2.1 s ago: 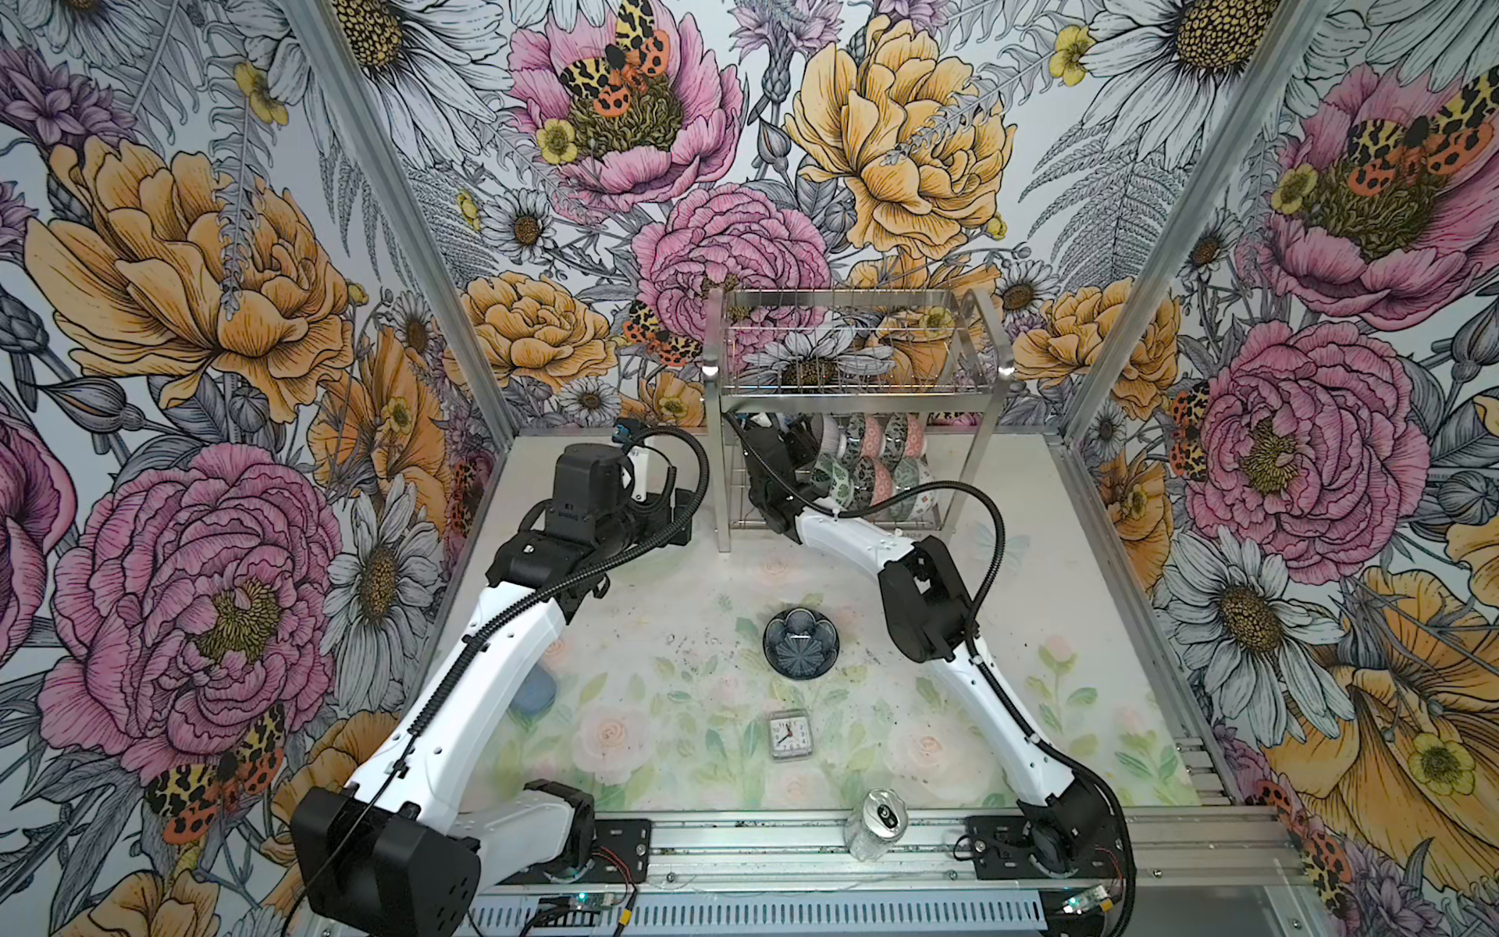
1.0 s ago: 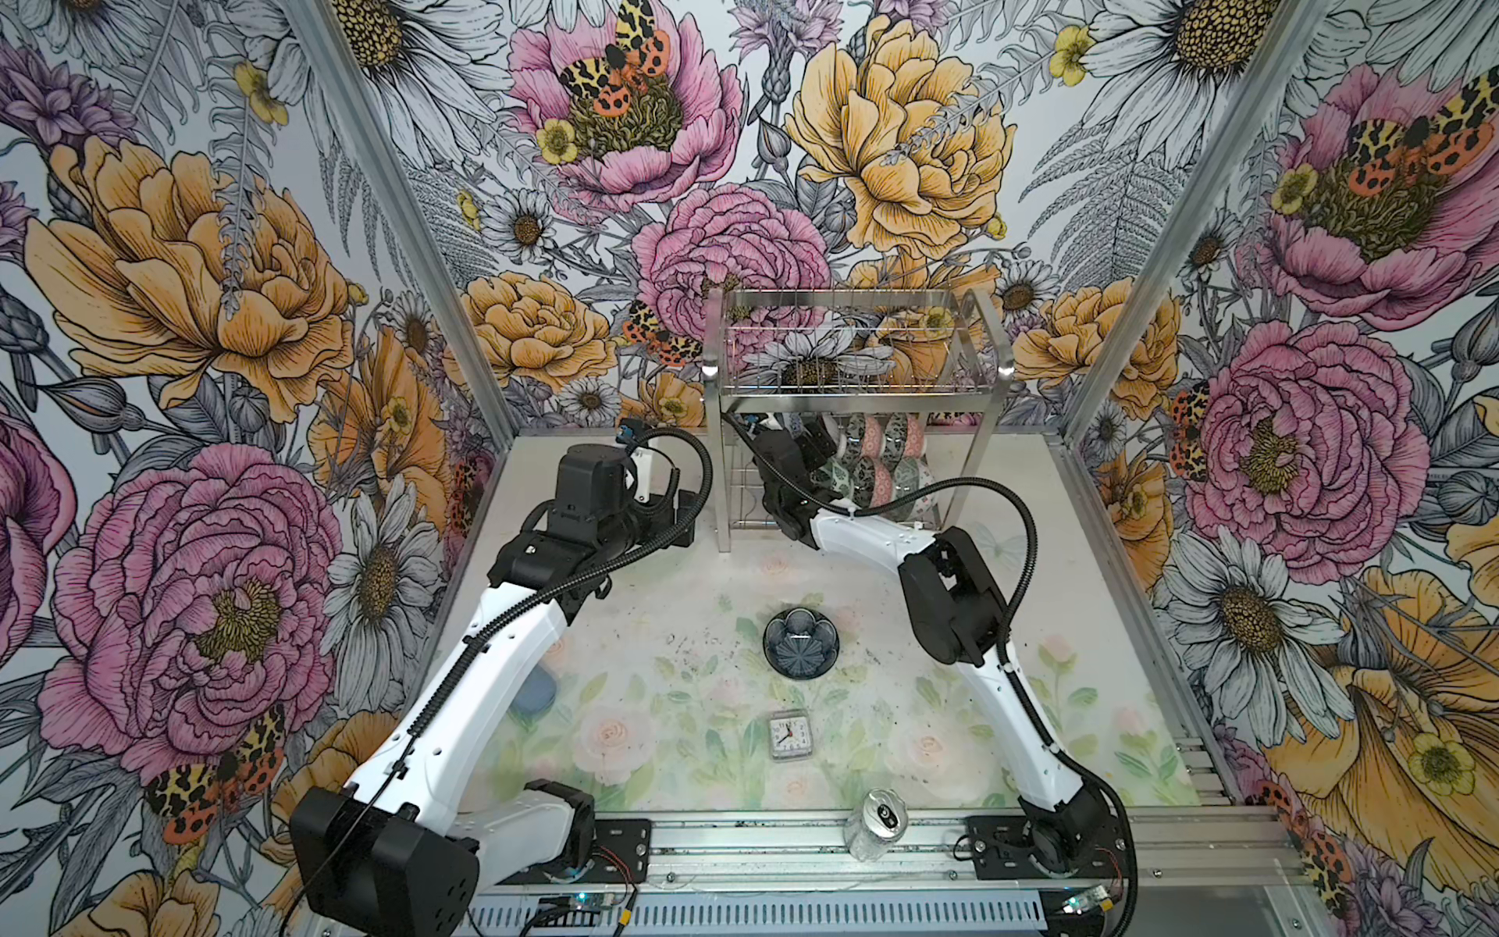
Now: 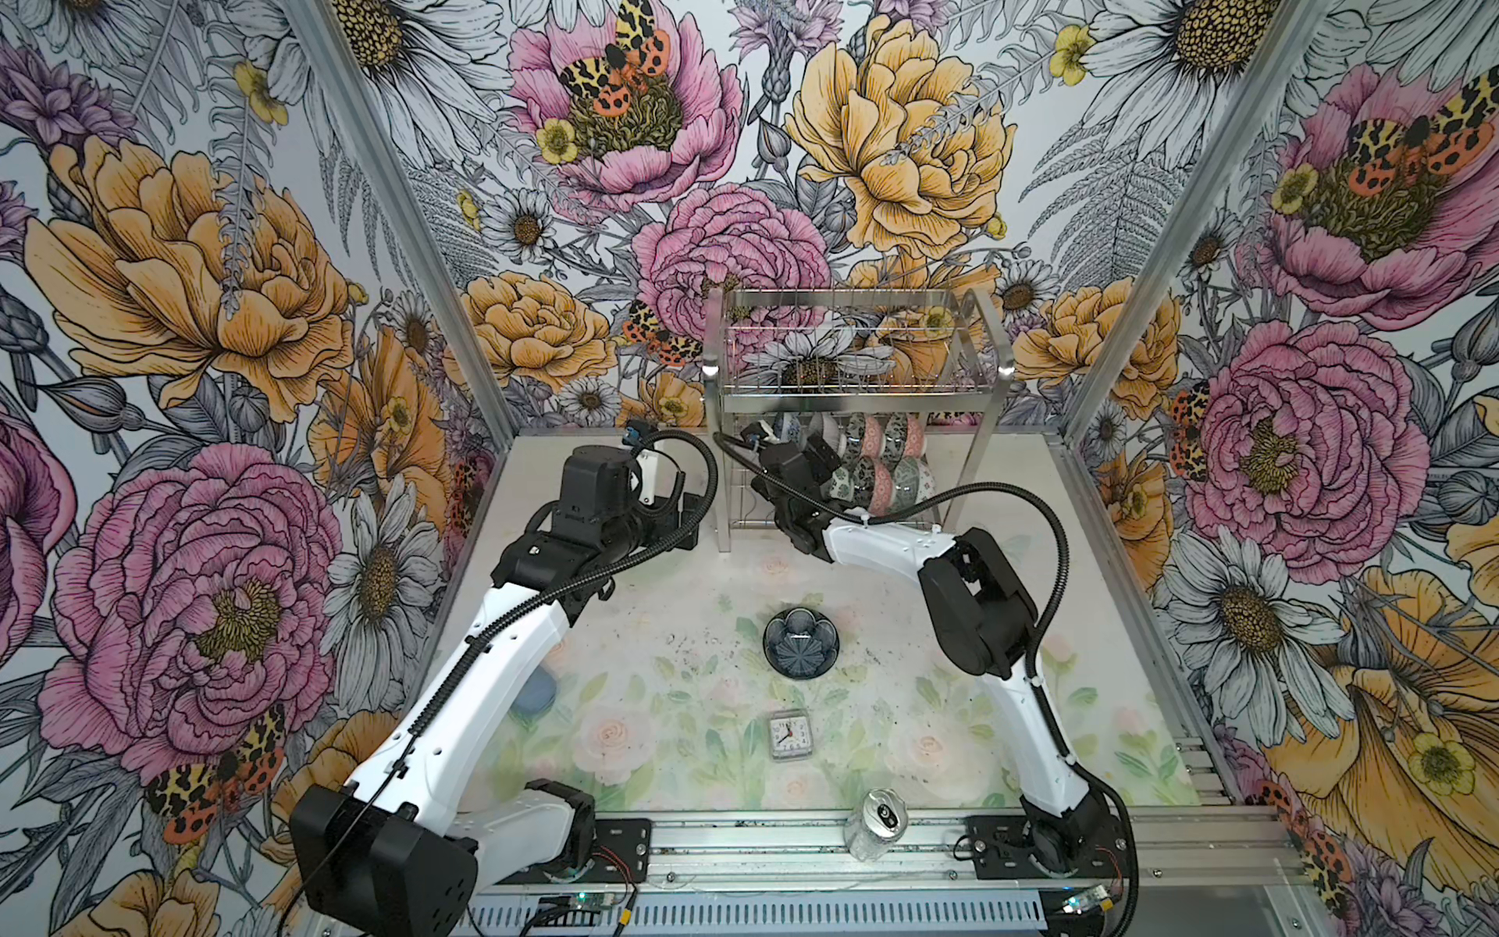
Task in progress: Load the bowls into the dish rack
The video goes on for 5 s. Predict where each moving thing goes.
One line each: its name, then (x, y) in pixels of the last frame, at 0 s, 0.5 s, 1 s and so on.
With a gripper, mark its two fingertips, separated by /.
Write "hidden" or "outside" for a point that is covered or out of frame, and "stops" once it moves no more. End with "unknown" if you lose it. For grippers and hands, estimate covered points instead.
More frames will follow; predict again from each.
dark blue patterned bowl: (801, 642) (801, 642) (801, 642) (801, 642) (802, 642) (803, 645) (797, 647) (781, 629) (778, 574) (790, 551) (803, 529)
robot's left gripper: (640, 492)/(703, 503) (644, 493)/(707, 506) (666, 509)/(728, 522) (696, 574)/(755, 583) (733, 631)/(787, 638) (751, 646)/(784, 649) (767, 647)/(773, 647) (745, 630)/(748, 630) (748, 560)/(751, 560) (776, 510)/(779, 510) (781, 506)/(784, 507)
robot's right gripper: (775, 465)/(817, 435) (791, 479)/(841, 446) (850, 487)/(912, 464) (865, 505)/(926, 487) (866, 506)/(926, 489) (866, 506)/(926, 489) (867, 506)/(926, 489) (866, 510)/(925, 493) (860, 513)/(920, 495) (838, 506)/(898, 485) (820, 513)/(872, 499)

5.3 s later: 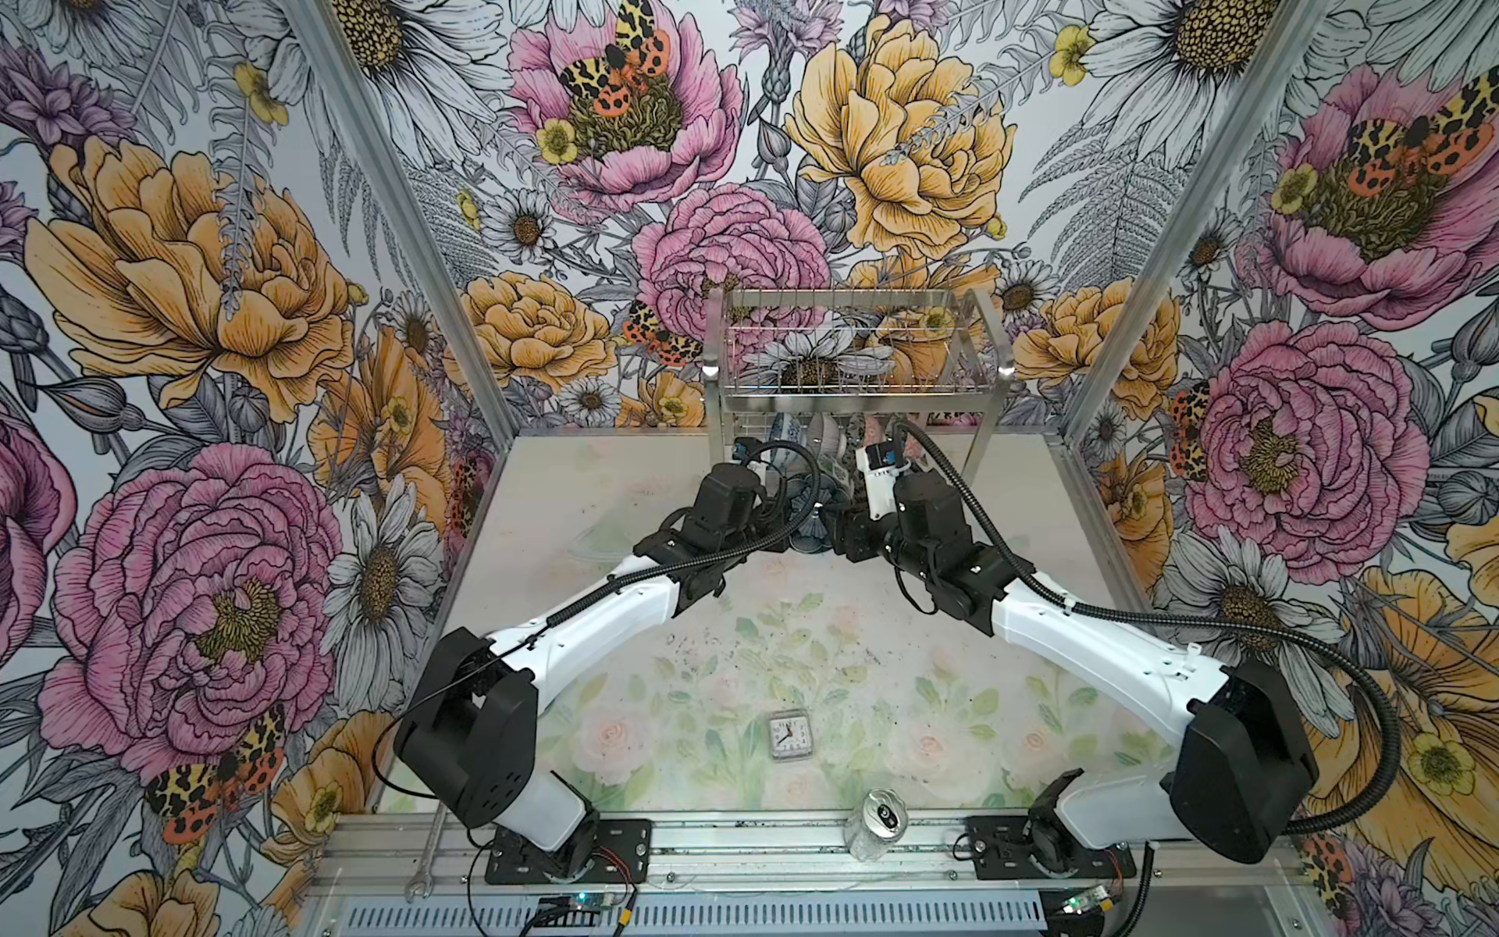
dark blue patterned bowl: (810, 515) (810, 511) (810, 513) (813, 511) (816, 499) (809, 494) (801, 491) (796, 487) stops
robot's left gripper: (781, 505)/(784, 505) (779, 500)/(782, 501) (775, 500)/(788, 501) (675, 480)/(740, 495) (645, 515)/(709, 530) stops
robot's right gripper: (821, 510)/(857, 502) (826, 500)/(838, 498) (832, 497)/(839, 496) (831, 488)/(837, 487) (817, 474)/(822, 472) (811, 473)/(815, 471) (805, 469)/(809, 467) stops

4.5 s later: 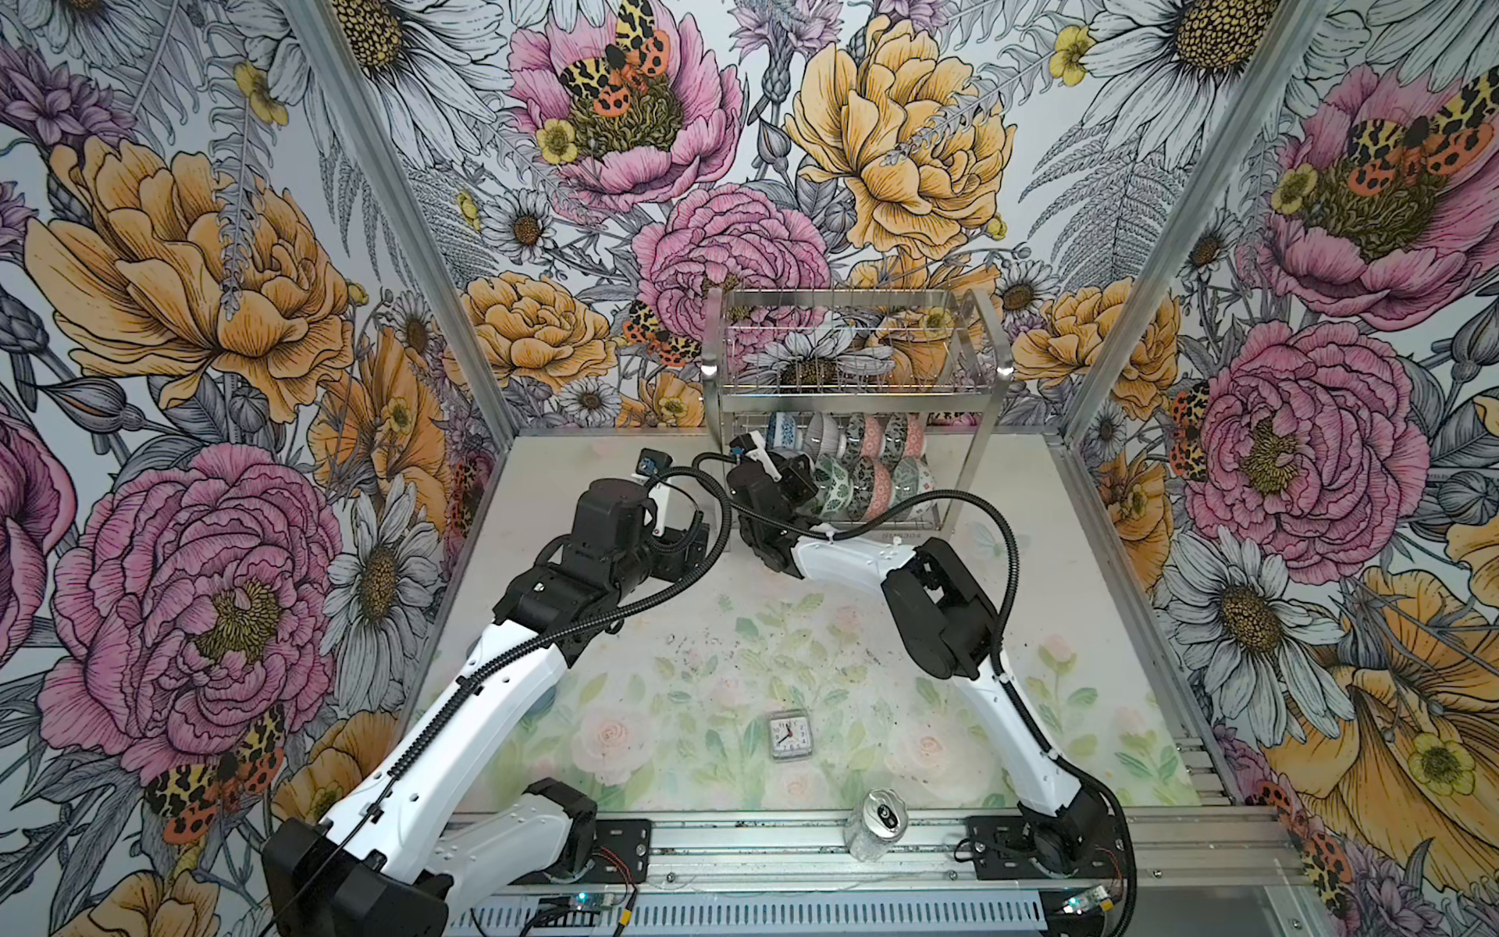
robot's right gripper: (804, 459)/(807, 457) (799, 465)/(806, 460) (793, 461)/(802, 455) (778, 464)/(808, 449) (769, 486)/(804, 462) (765, 494)/(794, 472) (778, 488)/(789, 481) (778, 487)/(782, 484) (775, 502)/(779, 498) (775, 515)/(778, 511) (757, 524)/(759, 520)

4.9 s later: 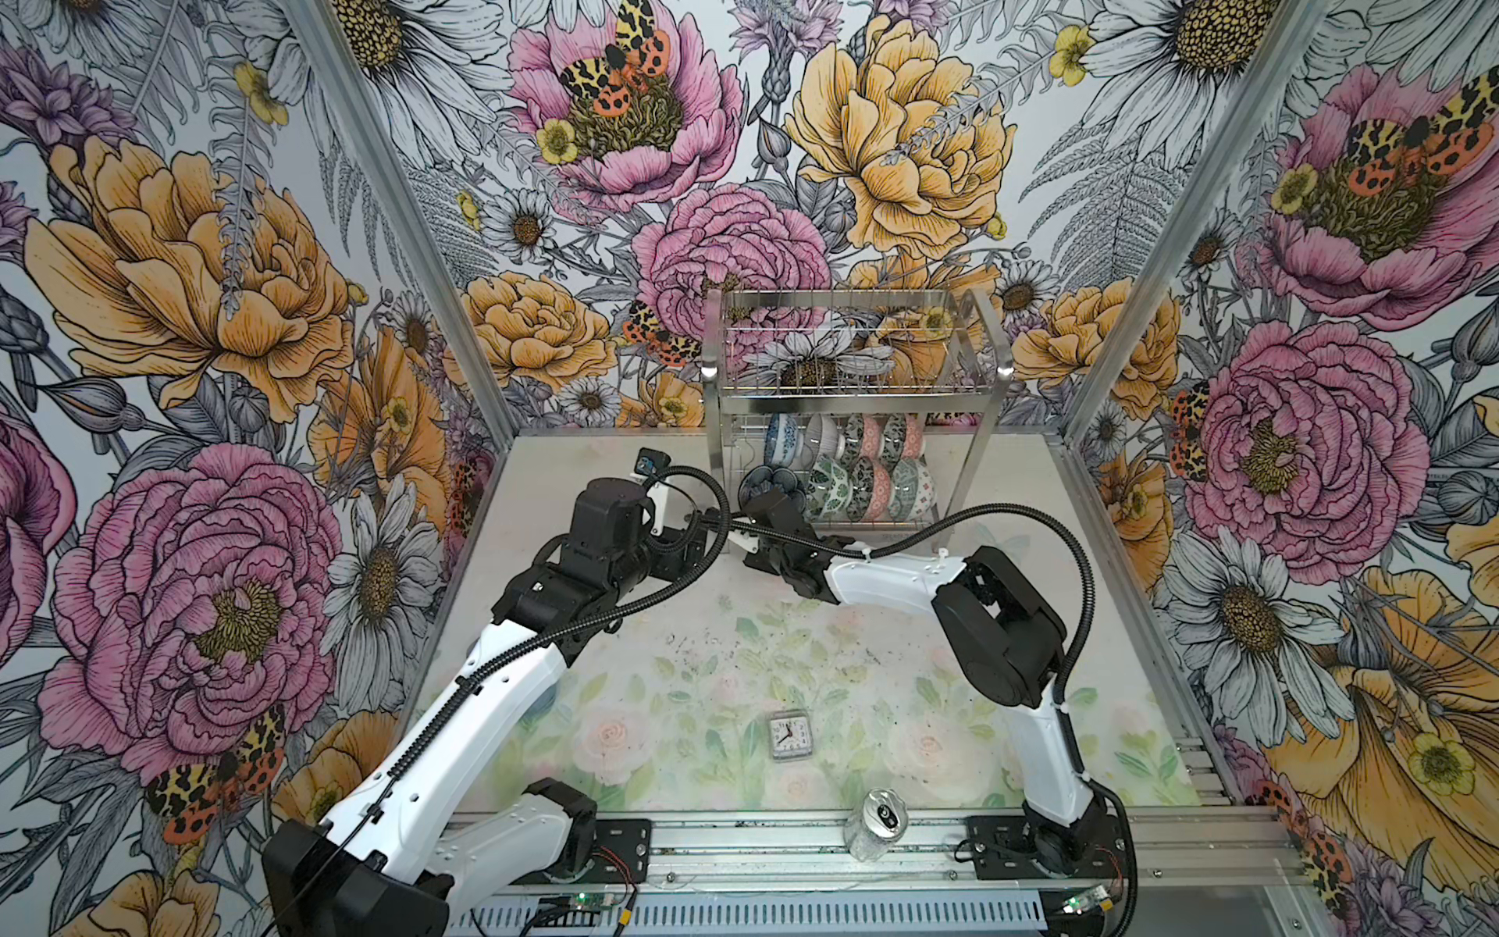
dark blue patterned bowl: (775, 494) (799, 520) (780, 563) (775, 568) (771, 574) (771, 562) (772, 550) (773, 539) (786, 521) (798, 503) (804, 491)
robot's left gripper: (639, 512)/(704, 529) (669, 517)/(730, 540) (703, 531)/(757, 543) (727, 546)/(758, 550) (744, 566)/(748, 567) (733, 561)/(738, 562) (741, 534)/(746, 534) (739, 531)/(745, 532) (640, 504)/(705, 510) (621, 525)/(686, 531) (618, 529)/(681, 532)
robot's right gripper: (757, 523)/(758, 519) (791, 555)/(791, 551) (780, 598)/(779, 593) (778, 604)/(777, 599) (773, 611)/(771, 605) (786, 577)/(825, 515) (772, 539)/(813, 526) (796, 525)/(799, 525) (810, 500)/(814, 499) (813, 487)/(816, 486) (814, 463)/(817, 461)

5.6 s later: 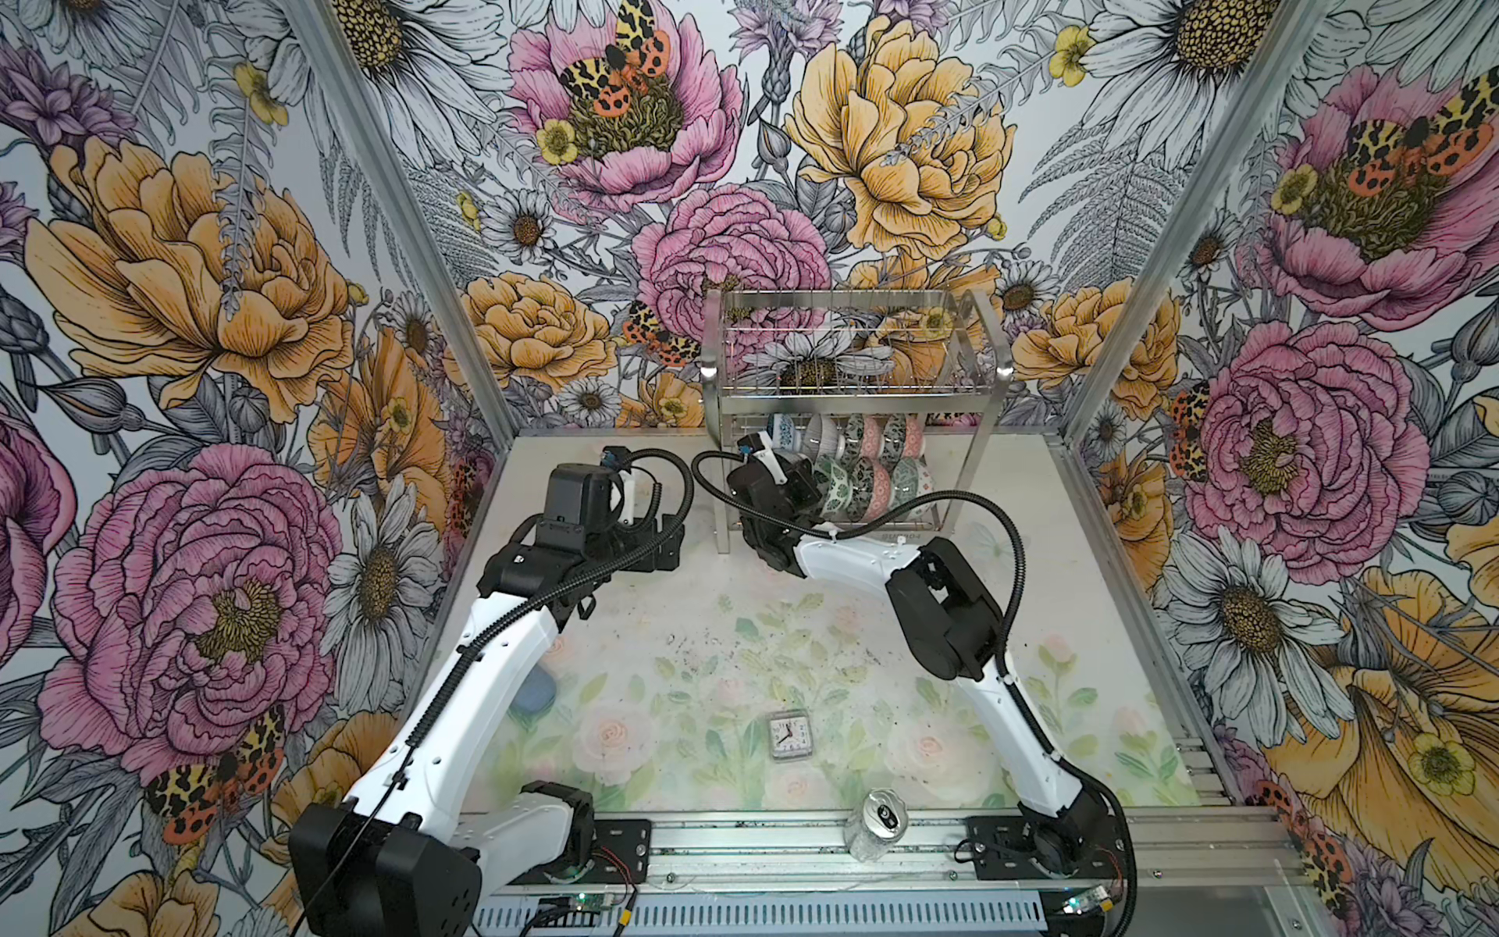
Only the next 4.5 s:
robot's left gripper: (619, 528)/(682, 531) (620, 529)/(682, 532) (621, 529)/(682, 532) (621, 530)/(682, 534) (621, 530)/(682, 534) (621, 530)/(682, 534) (600, 525)/(665, 525) (561, 577)/(622, 567) (547, 551)/(607, 540) (556, 543)/(615, 534)
robot's right gripper: (805, 463)/(808, 462) (803, 464)/(806, 462) (803, 464)/(806, 463) (784, 471)/(792, 466) (772, 478)/(791, 467) (764, 483)/(812, 453) (852, 501)/(915, 481) (1008, 564)/(1074, 584) (995, 533)/(1058, 547) (985, 541)/(1046, 550)

